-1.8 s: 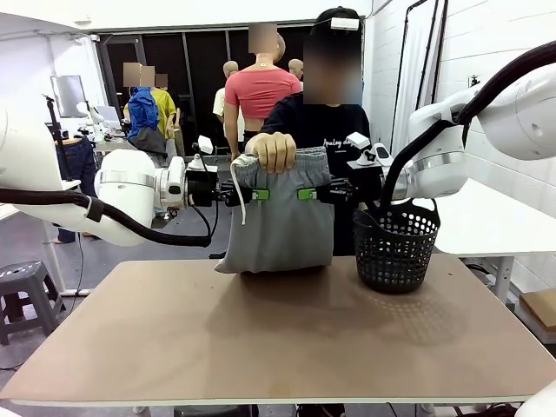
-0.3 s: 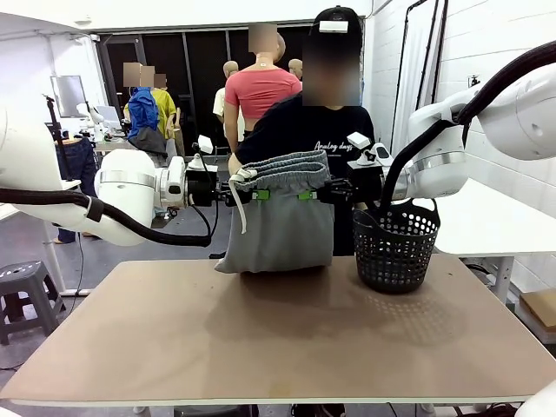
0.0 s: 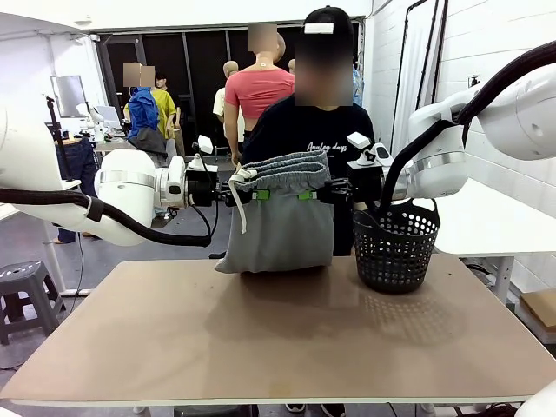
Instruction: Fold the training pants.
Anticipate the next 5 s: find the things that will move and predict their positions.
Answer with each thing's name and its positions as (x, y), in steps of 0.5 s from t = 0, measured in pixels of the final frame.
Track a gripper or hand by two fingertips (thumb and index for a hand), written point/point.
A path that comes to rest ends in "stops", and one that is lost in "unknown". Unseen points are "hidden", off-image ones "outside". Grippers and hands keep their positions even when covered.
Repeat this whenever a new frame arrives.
hand on the left: outside outside outside outside outside outside outside outside (245, 159)/(263, 163) (261, 150)/(267, 165) (263, 155)/(267, 162)
hand on the right: outside (328, 256)/(333, 265) (322, 249)/(324, 259) outside outside outside outside outside (313, 152)/(311, 161) (317, 165)/(311, 174) (318, 154)/(312, 164)

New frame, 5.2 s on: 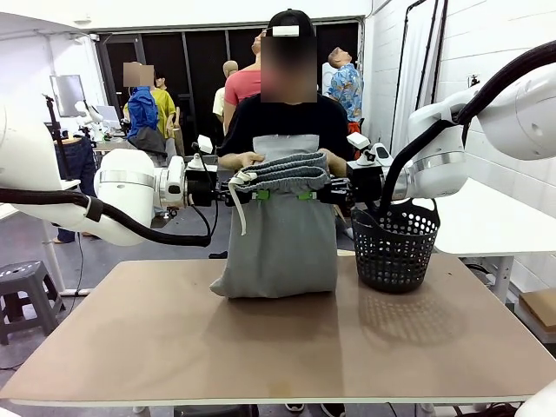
hand on the left: (263, 157)/(267, 162) (263, 170)/(267, 178) (253, 164)/(265, 172) (260, 159)/(265, 159) (256, 148)/(260, 154) (251, 138)/(255, 146) (255, 142)/(261, 151) (248, 151)/(254, 160) (244, 157)/(250, 165) (255, 156)/(262, 159) (289, 152)/(298, 141)
hand on the right: (319, 150)/(312, 160) (315, 169)/(310, 177) (316, 166)/(310, 175) (316, 158)/(312, 163) (315, 149)/(308, 154) (314, 141)/(311, 149) (316, 146)/(311, 151) (310, 152)/(304, 158) (303, 158)/(297, 167) (296, 161)/(290, 174) (297, 156)/(291, 170)

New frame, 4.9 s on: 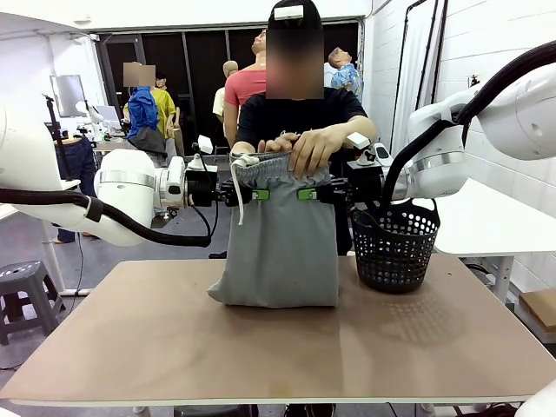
hand on the left: (289, 151)/(299, 136) (289, 156)/(296, 158) (287, 159)/(291, 171) (286, 159)/(290, 172) (286, 160)/(289, 172) (286, 160)/(289, 172) (287, 161)/(290, 173) stops
hand on the right: (297, 156)/(291, 170) (299, 155)/(293, 170) (303, 133)/(297, 141) outside outside outside outside outside outside outside outside
robot's right gripper: (297, 194)/(297, 195) (297, 194)/(297, 195) (297, 194)/(297, 195) (297, 194)/(297, 195) (297, 194)/(297, 195) (297, 194)/(297, 195) (297, 194)/(297, 195) (297, 194)/(297, 195) (297, 191)/(300, 198) (301, 186)/(308, 197) (302, 186)/(309, 196)

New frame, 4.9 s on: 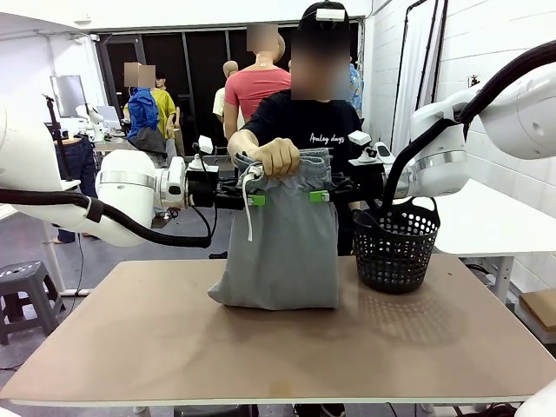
robot's left gripper: (266, 200)/(264, 187) (261, 207)/(259, 194) (255, 204)/(249, 192) (255, 203)/(246, 190) (249, 209)/(240, 196) (252, 210)/(248, 195) (252, 212)/(249, 196) (264, 208)/(262, 192) (272, 205)/(270, 190) (272, 204)/(272, 189) (275, 201)/(275, 192)
robot's right gripper: (301, 186)/(308, 196) (309, 187)/(316, 197) (318, 186)/(321, 198) (321, 187)/(321, 201) (319, 191)/(319, 204) (316, 195)/(318, 205) (311, 201)/(315, 210) (304, 200)/(310, 211) (296, 198)/(302, 209) (292, 195)/(297, 207) (288, 193)/(291, 198)

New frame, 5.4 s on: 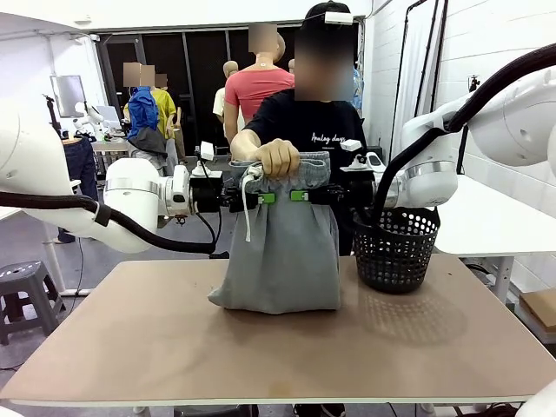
black perforated basket: (396, 247) (396, 247) (396, 247) (396, 247) (396, 247) (396, 247) (396, 247) (396, 247) (396, 247) (396, 247) (388, 238)
hand on the left: (290, 162)/(293, 174) (289, 165)/(293, 176) (296, 154)/(306, 153) (302, 143)/(319, 129) outside outside outside outside outside outside outside

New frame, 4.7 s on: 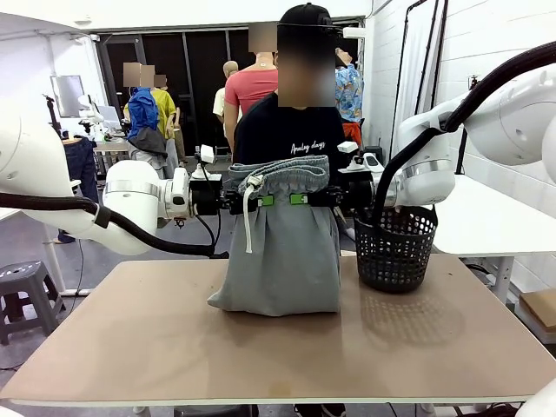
gray training pants: (280, 239) (280, 239) (279, 235) (278, 216) (277, 206) (276, 211) (276, 227) (278, 245) (278, 255) (277, 269) (276, 282)
black perforated basket: (395, 247) (384, 233) (368, 213) (403, 192) (431, 185) (446, 196) stops
hand on the left: outside outside outside outside (425, 161)/(448, 169) (446, 174)/(463, 185) (431, 186)/(447, 197) outside outside outside outside
hand on the right: outside outside outside outside (409, 159)/(424, 164) (426, 169)/(438, 175) (405, 177)/(417, 182) outside outside outside outside
robot's left gripper: (275, 200)/(275, 199) (275, 200)/(275, 199) (273, 192)/(273, 191) (275, 166)/(275, 165) (277, 141)/(276, 140) (278, 155)/(277, 154) (273, 183)/(272, 182) (271, 220)/(272, 219) (272, 226)/(272, 225) (272, 242)/(272, 242) (268, 274)/(268, 275)
robot's right gripper: (289, 199)/(289, 200) (289, 199)/(289, 200) (287, 191)/(287, 192) (286, 164)/(286, 165) (282, 143)/(282, 144) (281, 161)/(281, 162) (282, 189)/(282, 189) (288, 223)/(289, 222) (288, 228)/(288, 227) (288, 242)/(289, 241) (286, 272)/(287, 271)

